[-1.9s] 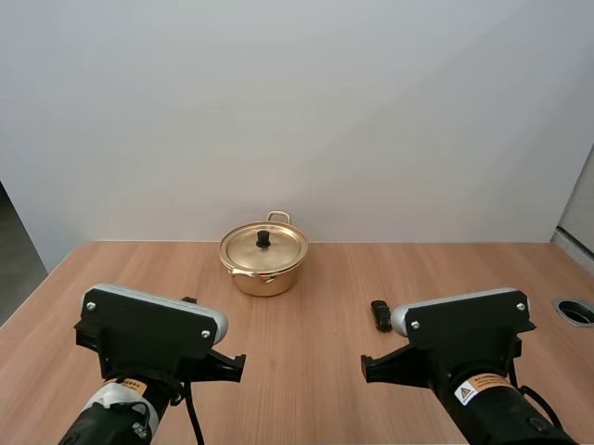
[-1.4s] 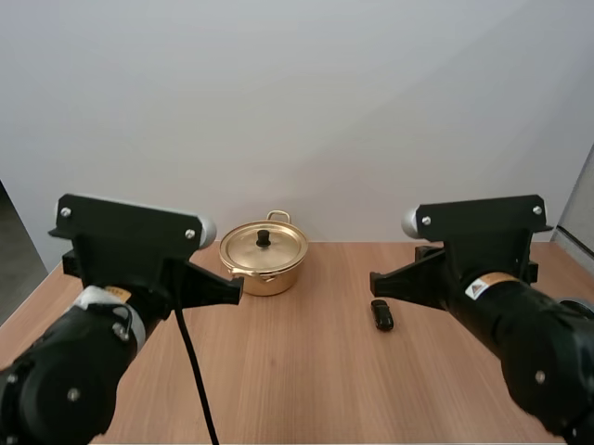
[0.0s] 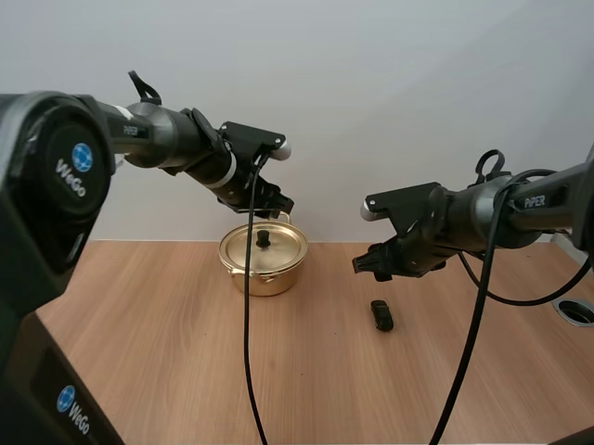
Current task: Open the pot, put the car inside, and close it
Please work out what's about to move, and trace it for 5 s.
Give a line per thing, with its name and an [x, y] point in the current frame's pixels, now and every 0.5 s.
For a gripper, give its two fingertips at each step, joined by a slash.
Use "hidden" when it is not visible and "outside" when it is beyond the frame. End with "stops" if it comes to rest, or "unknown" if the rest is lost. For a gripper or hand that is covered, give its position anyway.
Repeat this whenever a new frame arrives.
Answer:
gold pot lid with black knob: [264, 247] [266, 246] [266, 246] [265, 195] [261, 125] [252, 70] [257, 28] [245, 18] [245, 38] [249, 112] [253, 198]
black toy car: [381, 315] [381, 315] [381, 315] [381, 315] [383, 314] [376, 267] [300, 233] [278, 250] [283, 256] stops
robot's left gripper: [256, 205]/[282, 215] [263, 235]/[286, 243] [268, 238]/[280, 242] [268, 190]/[280, 194] [264, 105]/[278, 110] [254, 53]/[270, 60] outside/[272, 1] outside [239, 3]/[258, 7] [251, 119]/[265, 123] [254, 197]/[267, 201]
robot's right gripper: [377, 270]/[414, 263] [377, 273]/[413, 266] [377, 274]/[413, 267] [374, 307]/[409, 301] [376, 325]/[404, 320] [376, 286]/[395, 283] [289, 229]/[305, 223] [271, 256]/[291, 248] [312, 228]/[313, 228] [393, 211]/[393, 211] [402, 210]/[402, 210]

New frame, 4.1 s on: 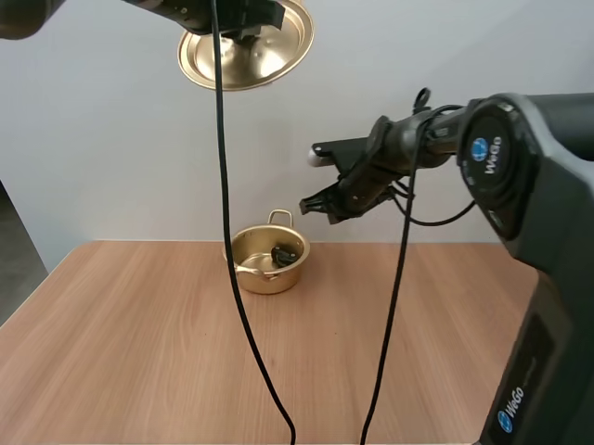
gold pot lid with black knob: [246, 43] [250, 129] [253, 215] [258, 233] [264, 237] [266, 244] stops
robot's left gripper: [243, 19]/[261, 23] [251, 140]/[265, 144] [256, 203]/[268, 207] [261, 220]/[273, 224] [266, 227]/[278, 230] [267, 227]/[281, 232] [265, 183]/[266, 183] [262, 158]/[262, 158] [219, 186]/[219, 186] [174, 249]/[174, 249] [210, 308]/[210, 308]
robot's right gripper: [335, 219]/[335, 219] [395, 208]/[395, 208] [402, 209]/[402, 209] [400, 214]/[400, 214] [401, 213]/[401, 213] [400, 213]/[400, 213] [399, 212]/[399, 212] [404, 201]/[404, 201] [411, 268]/[411, 268] [414, 296]/[414, 296] [423, 310]/[423, 310]

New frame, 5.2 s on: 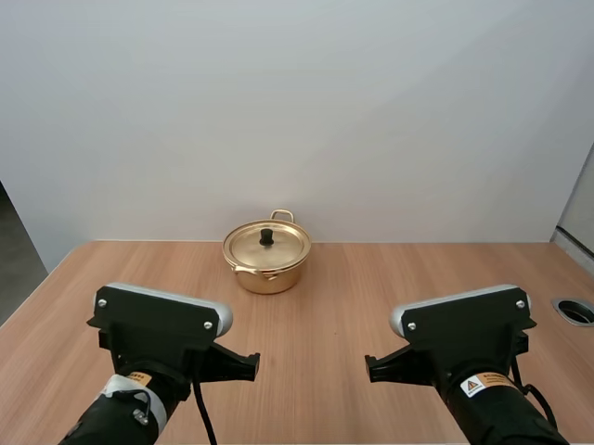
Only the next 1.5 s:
robot's left gripper: [210, 312]/[210, 313] [205, 321]/[205, 321] [207, 326]/[207, 326] [199, 309]/[199, 309]

